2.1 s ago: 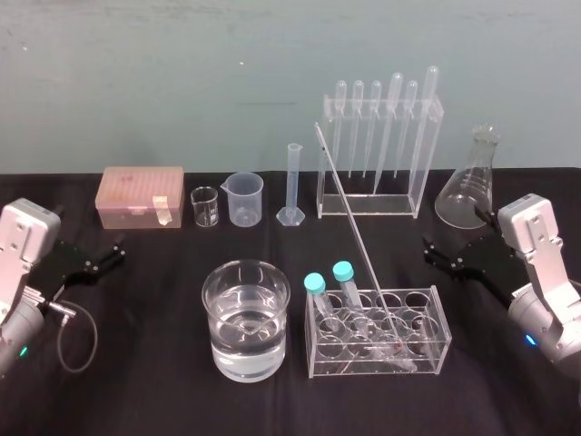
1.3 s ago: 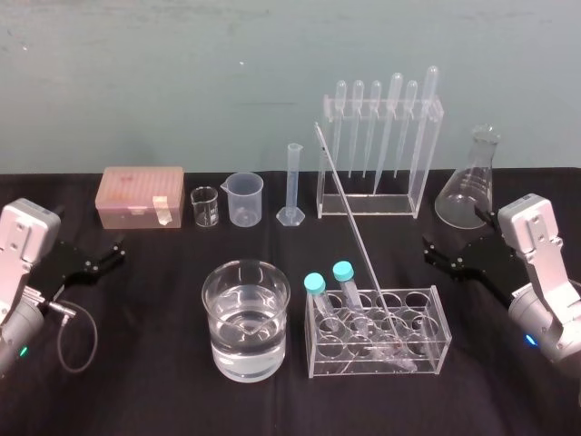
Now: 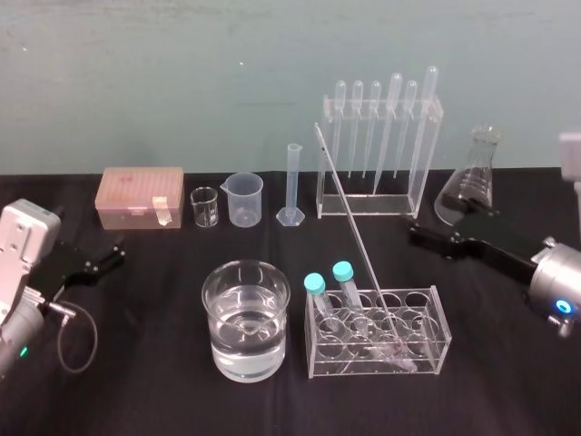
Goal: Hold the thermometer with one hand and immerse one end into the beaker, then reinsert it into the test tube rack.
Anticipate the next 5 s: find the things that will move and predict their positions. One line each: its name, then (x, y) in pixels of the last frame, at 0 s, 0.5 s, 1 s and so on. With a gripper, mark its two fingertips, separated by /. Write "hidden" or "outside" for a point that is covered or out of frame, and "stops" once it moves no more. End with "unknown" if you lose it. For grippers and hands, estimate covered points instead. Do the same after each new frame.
glass thermometer with red tip: (359, 236) (359, 236) (359, 236) (359, 236) (360, 235) (361, 233) (378, 188) (405, 113) (313, 105) (251, 129) (235, 201)
robot's right gripper: (394, 216)/(434, 196) (331, 195)/(368, 165) (295, 188)/(333, 158) (295, 187)/(331, 159) (304, 180)/(323, 165) (316, 174)/(319, 172) (332, 135)/(335, 133) (394, 35)/(397, 33) outside (200, 61)/(203, 58) (194, 146)/(196, 143)

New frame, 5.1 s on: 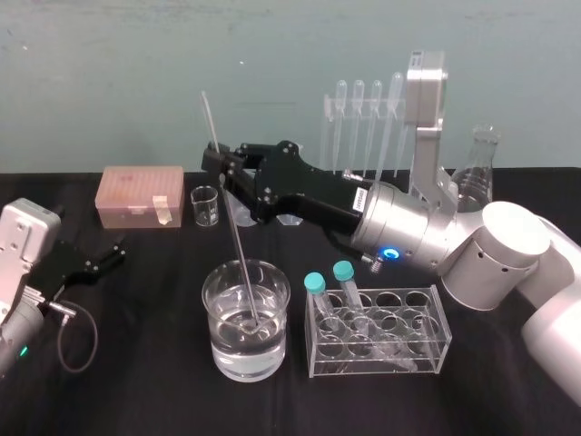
glass thermometer with red tip: (231, 215) (235, 231) (234, 231) (234, 232) (235, 232) (235, 233) (235, 233) (236, 234) stops
robot's right gripper: (194, 155)/(197, 152) (198, 172)/(200, 169) (198, 173)/(201, 170) (198, 172)/(200, 169) (199, 173)/(201, 170) (199, 173)/(201, 170) (199, 174)/(202, 170) (199, 176)/(202, 172) (198, 178)/(201, 175) stops

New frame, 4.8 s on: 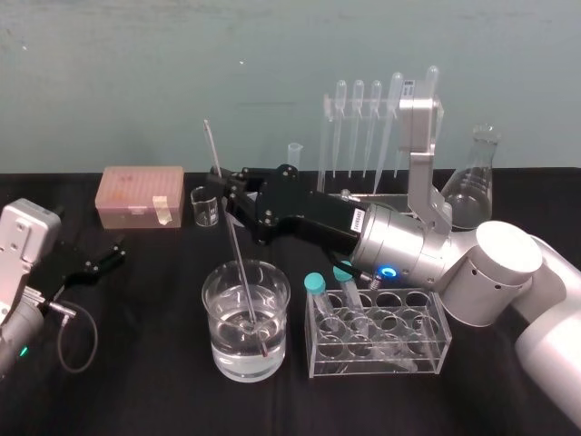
glass thermometer with red tip: (234, 237) (233, 238) (235, 239) (236, 238) (236, 238) (235, 239) (235, 239) (240, 159) (310, 61) (380, 99) (411, 167)
robot's right gripper: (198, 180)/(200, 176) (197, 181)/(199, 177) (198, 182)/(201, 178) (199, 181)/(201, 177) (200, 181)/(202, 178) (200, 182)/(202, 178) (199, 182)/(201, 178) (200, 140)/(202, 137) outside (387, 57)/(390, 54) (398, 103)/(401, 100)

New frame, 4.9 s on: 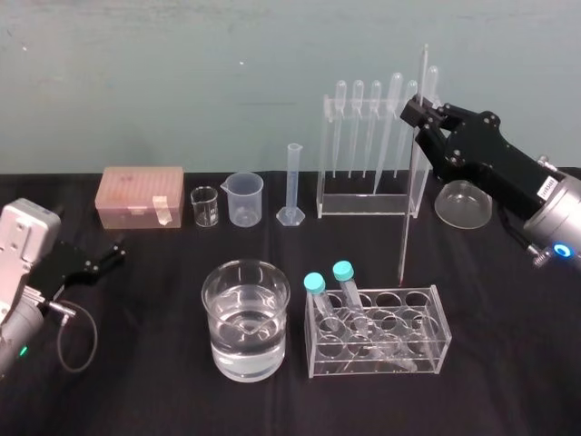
glass thermometer with red tip: (413, 165) (402, 171) (401, 184) (393, 208) (386, 228) (388, 239) (382, 235) (362, 234) stops
robot's right gripper: (398, 104)/(401, 101) (387, 104)/(389, 102) (390, 122)/(392, 119) (376, 149)/(379, 146) (368, 171)/(371, 168) (364, 183)/(367, 180) (362, 185)/(367, 180) (351, 191)/(371, 169) (423, 134)/(471, 113) (458, 206)/(509, 191) (459, 200)/(510, 185)

